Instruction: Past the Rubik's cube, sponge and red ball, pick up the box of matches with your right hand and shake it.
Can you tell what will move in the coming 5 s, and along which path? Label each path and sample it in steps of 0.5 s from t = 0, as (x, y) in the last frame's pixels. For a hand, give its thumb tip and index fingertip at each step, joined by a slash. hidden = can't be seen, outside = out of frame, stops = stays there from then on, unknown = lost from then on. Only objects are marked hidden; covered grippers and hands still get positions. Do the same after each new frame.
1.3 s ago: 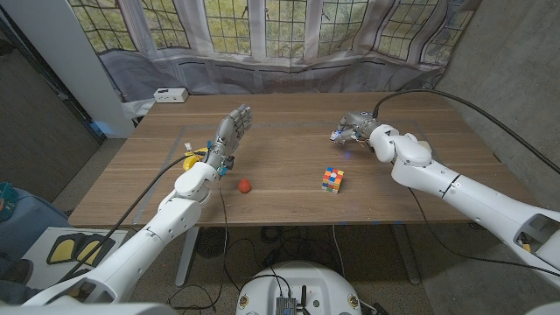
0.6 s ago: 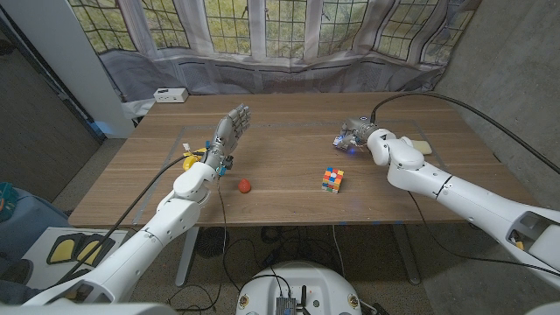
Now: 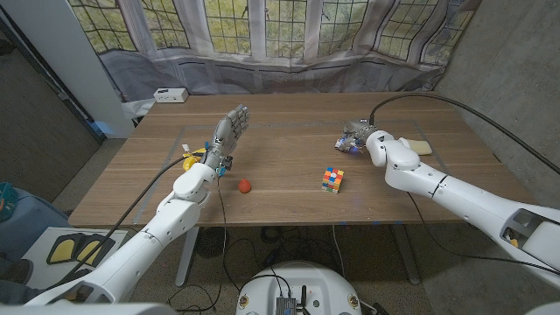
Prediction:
right robot hand: (339, 147)/(338, 141) (341, 148)/(339, 142) (342, 148)/(341, 141) (341, 148)/(341, 141) (340, 147)/(341, 139) (339, 145)/(341, 136) (337, 138)/(341, 127) (335, 132)/(340, 118) (334, 123)/(340, 112) (334, 114)/(340, 106) (333, 104)/(339, 100)

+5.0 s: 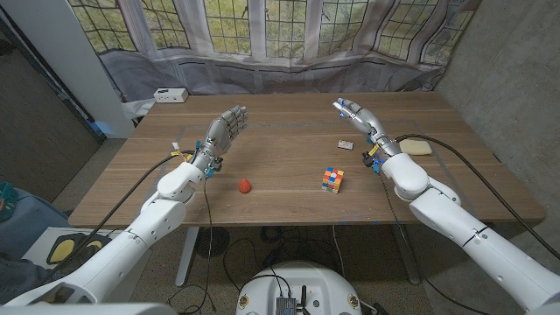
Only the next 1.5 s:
right robot hand: (333, 104)/(339, 100) (345, 102)/(345, 101) (358, 99)/(350, 102) (365, 98)/(353, 103)

